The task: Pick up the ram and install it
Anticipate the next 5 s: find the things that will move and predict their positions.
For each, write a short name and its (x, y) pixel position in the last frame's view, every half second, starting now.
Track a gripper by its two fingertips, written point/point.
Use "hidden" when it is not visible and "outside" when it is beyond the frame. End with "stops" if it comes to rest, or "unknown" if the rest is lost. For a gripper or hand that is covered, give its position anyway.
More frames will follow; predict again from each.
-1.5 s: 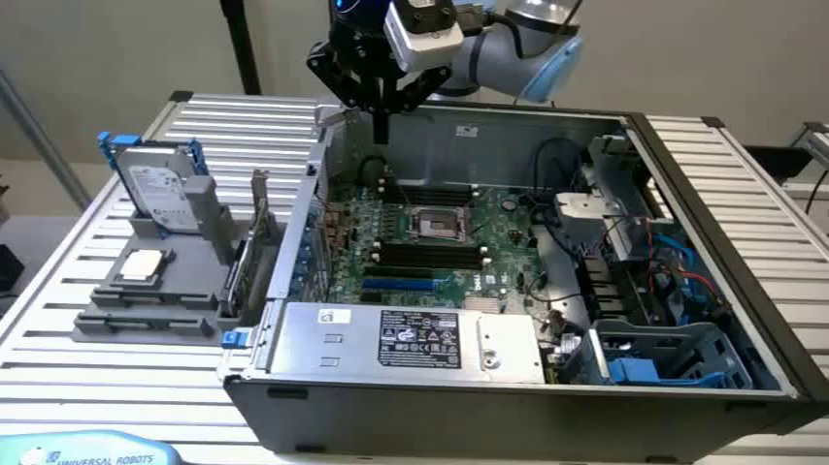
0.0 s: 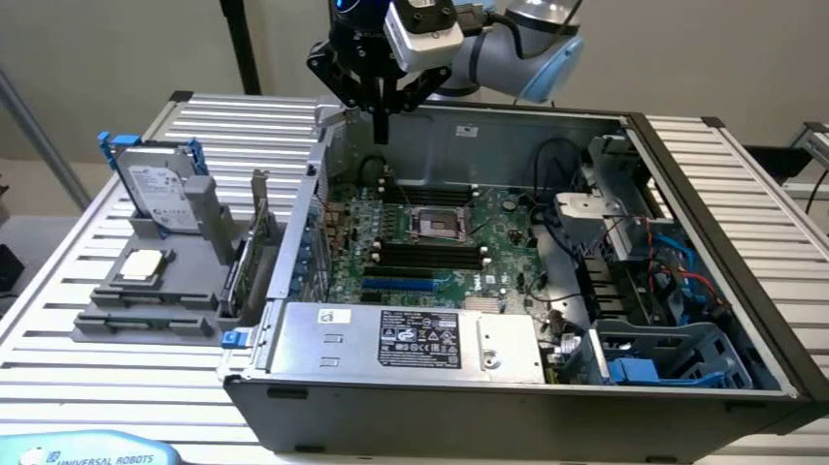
gripper: (383, 138)/(382, 138) (383, 138)/(382, 138) (372, 139)/(372, 139) (350, 141)/(350, 141) (327, 143)/(327, 143) (305, 146)/(304, 145) (282, 149)/(282, 149) (260, 152)/(259, 152) (237, 156)/(236, 156) (214, 159)/(214, 159) (191, 162)/(190, 162)

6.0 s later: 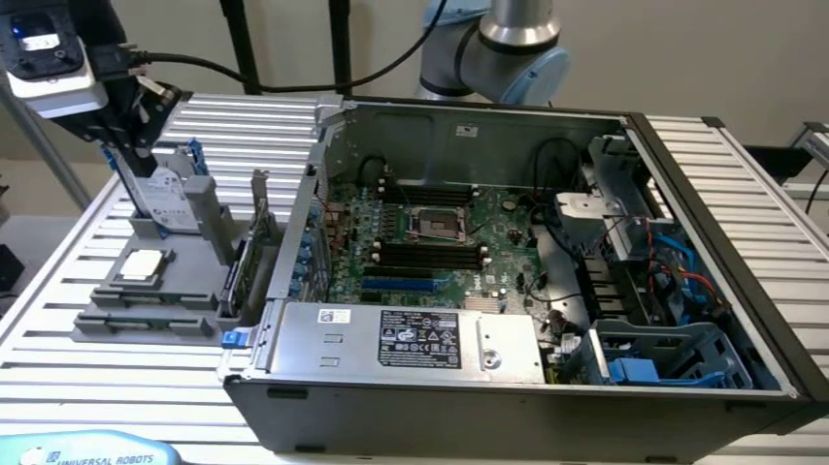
gripper: (150, 169)/(149, 169) (139, 174)/(139, 174) (131, 180)/(130, 180) (121, 187)/(120, 187) (109, 194)/(108, 194) (94, 200)/(93, 200) (85, 202)/(84, 202) stops

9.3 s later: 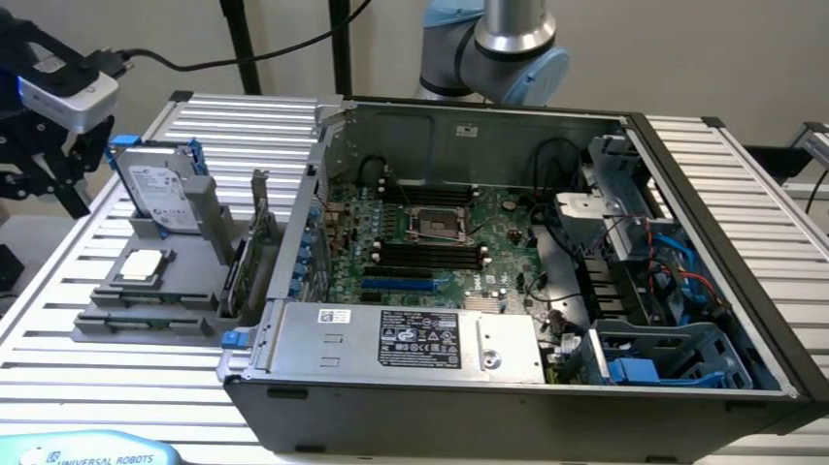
gripper: (80, 209)/(79, 209) (80, 210)/(79, 210) (80, 212)/(80, 213) (82, 215)/(81, 216) (83, 218)/(82, 219) (84, 221)/(84, 222) (87, 224)/(86, 225) (89, 228)/(89, 228) (93, 235)/(93, 235) (96, 243)/(96, 243) (101, 249)/(100, 249)

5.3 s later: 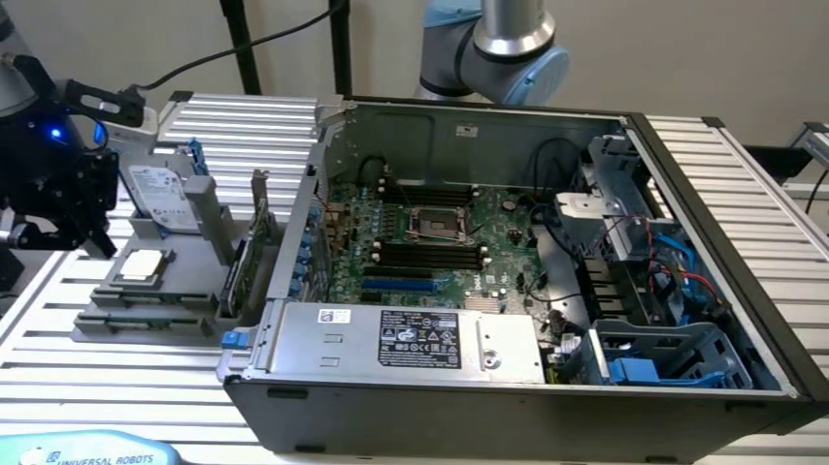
gripper: (104, 252)/(103, 253) (107, 256)/(107, 257) (110, 260)/(110, 261) (111, 265)/(111, 266) (115, 272)/(115, 272) (122, 279)/(122, 279) (127, 285)/(125, 288) (134, 282)/(123, 302) (139, 284)/(125, 309) (141, 289)/(128, 314) (144, 294)/(132, 319)

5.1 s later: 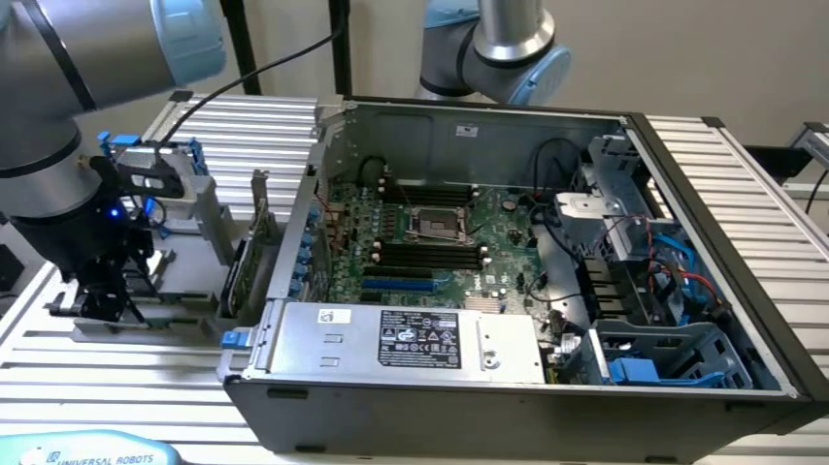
gripper: (145, 295)/(132, 320) (147, 301)/(135, 325) (149, 304)/(137, 329) (151, 307)/(139, 332) (152, 309)/(140, 334) (151, 310)/(139, 335) (150, 310)/(139, 335) (150, 312)/(140, 333) stops

